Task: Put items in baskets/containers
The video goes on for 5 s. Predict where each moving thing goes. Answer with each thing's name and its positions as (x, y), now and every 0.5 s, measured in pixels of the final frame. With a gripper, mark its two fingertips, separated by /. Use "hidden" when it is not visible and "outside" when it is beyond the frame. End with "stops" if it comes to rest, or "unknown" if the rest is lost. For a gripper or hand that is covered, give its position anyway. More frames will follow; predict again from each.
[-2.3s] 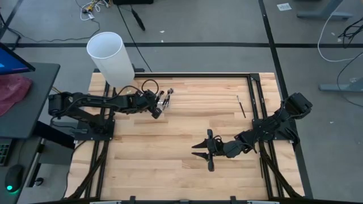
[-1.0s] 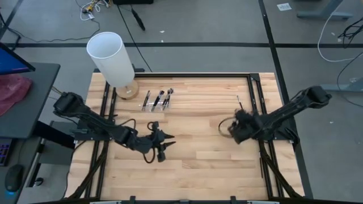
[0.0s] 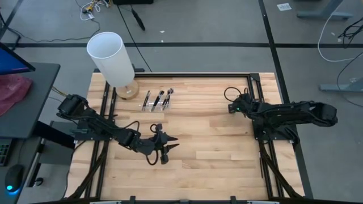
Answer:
thin black makeup brush: (241, 107) (241, 107) (241, 107) hidden hidden (235, 112) (220, 115) (203, 133) (186, 165) (177, 196) (177, 197)
robot's left gripper: (178, 139)/(179, 144) (178, 141)/(179, 145) (178, 141)/(179, 145) (178, 141)/(179, 145) (178, 141)/(179, 145) (178, 141)/(179, 145) (180, 139)/(181, 143) (192, 133)/(192, 139) (191, 138)/(190, 146) (183, 144)/(183, 147) (167, 164)/(167, 166)
robot's right gripper: (236, 101)/(242, 101) (237, 102)/(241, 101) (236, 102)/(240, 102) (229, 105)/(233, 104) (229, 106)/(232, 104) (230, 106)/(230, 106) (213, 108)/(213, 108) (197, 126)/(197, 126) (183, 137)/(183, 137) (189, 149)/(189, 149) (196, 183)/(195, 180)

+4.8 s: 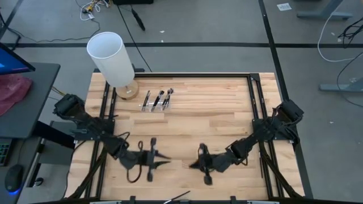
thin black makeup brush: (177, 197) (177, 197) (176, 194) (176, 189) (184, 164) (188, 156) (189, 156) (190, 155) (189, 157) (187, 162) (189, 166)
robot's left gripper: (172, 158)/(171, 161) (165, 166)/(165, 168) (160, 171)/(160, 173) (159, 170)/(158, 173) (159, 170)/(159, 173) (159, 170)/(158, 172) (159, 169)/(159, 172) (160, 168)/(160, 170) (166, 166)/(167, 168) (179, 159)/(179, 168) (180, 161)/(180, 169)
robot's right gripper: (189, 167)/(189, 167) (194, 194)/(191, 186) (188, 197)/(187, 192) (187, 184)/(187, 183) (190, 165)/(190, 165) (198, 158)/(198, 158) (187, 158)/(189, 152) (188, 154)/(188, 153) (181, 153)/(181, 153) (182, 164)/(182, 163) (183, 166)/(183, 166)

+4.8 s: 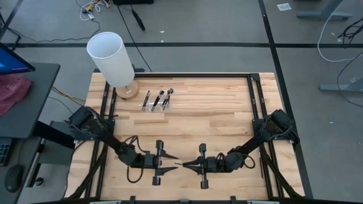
thin black makeup brush: (189, 165) (189, 166) (178, 165) (153, 126) hidden hidden hidden hidden hidden (146, 101) (146, 101)
robot's left gripper: (178, 159)/(178, 168) (182, 165)/(182, 168) (176, 165)/(176, 166) (156, 124)/(157, 124) (142, 96)/(142, 97) (143, 94)/(143, 94) (147, 96)/(147, 96) (148, 97)/(149, 98) (143, 91)/(147, 95) (153, 109)/(156, 113) (174, 154)/(175, 158)
robot's right gripper: (183, 165)/(183, 165) (184, 166)/(184, 166) (187, 161)/(188, 156) (189, 161)/(192, 153) (187, 160)/(189, 153) (187, 161)/(189, 154) (187, 162)/(189, 155) (188, 162)/(189, 155) (188, 162)/(189, 155) (190, 172)/(190, 165) (234, 180)/(236, 175)

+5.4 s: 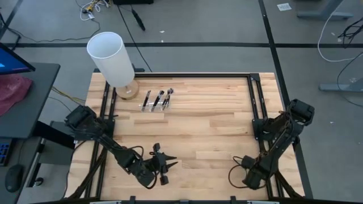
thin black makeup brush: hidden hidden (250, 165) (230, 166) (225, 167) (223, 168) (219, 169) (209, 176) (203, 176) (200, 174) (198, 171)
robot's left gripper: (177, 158)/(178, 162) (177, 157)/(178, 161) (178, 157)/(179, 161) (178, 157)/(179, 161) (178, 157)/(179, 161) (178, 158)/(179, 161) (178, 160)/(179, 163) (184, 168)/(183, 173) (191, 166)/(189, 177) stops
robot's right gripper: (260, 172)/(260, 172) (263, 173)/(263, 172) (244, 173)/(244, 173) (228, 173)/(231, 168) (217, 165)/(221, 159) (217, 164)/(217, 164) (213, 169)/(213, 168) (203, 175)/(203, 175) (196, 178)/(196, 177) (195, 177)/(195, 177) (192, 172)/(192, 172)

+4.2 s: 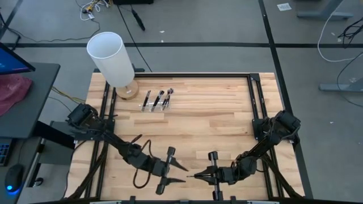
thin black makeup brush: (201, 176) (199, 173) (198, 170) (197, 170) (181, 159) hidden hidden hidden hidden (167, 102) (167, 102)
robot's left gripper: (189, 171)/(186, 181) (190, 167)/(188, 177) (190, 167)/(188, 176) (189, 170)/(188, 173) (182, 165)/(182, 166) (170, 120)/(170, 121) (165, 92)/(165, 92) (166, 94)/(166, 95) (164, 92)/(168, 97) (165, 105)/(167, 111) (154, 153)/(154, 157)
robot's right gripper: (195, 177)/(195, 177) (194, 176)/(194, 175) (191, 170)/(191, 170) (191, 170)/(191, 170) (196, 165)/(198, 159) (195, 164)/(197, 158) (188, 160)/(189, 155) (188, 161)/(190, 156) (188, 161)/(190, 156) (188, 161)/(190, 156) (191, 178)/(191, 173)

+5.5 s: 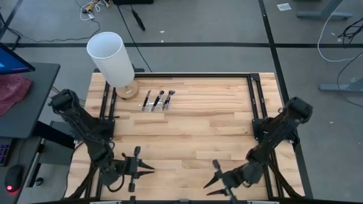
robot's left gripper: (154, 169)/(154, 171) (150, 147)/(150, 148) (138, 130)/(137, 130) (138, 121)/(138, 121) (139, 116)/(139, 116) (141, 120)/(141, 120) stops
robot's right gripper: (206, 195)/(203, 189) (216, 158)/(214, 153) (226, 142)/(225, 140) (227, 137)/(227, 137) (225, 131)/(225, 131) (225, 133)/(225, 133) (229, 126)/(229, 126) (226, 123)/(226, 123) (226, 124)/(226, 123) (229, 122)/(229, 121) (229, 121)/(229, 121)

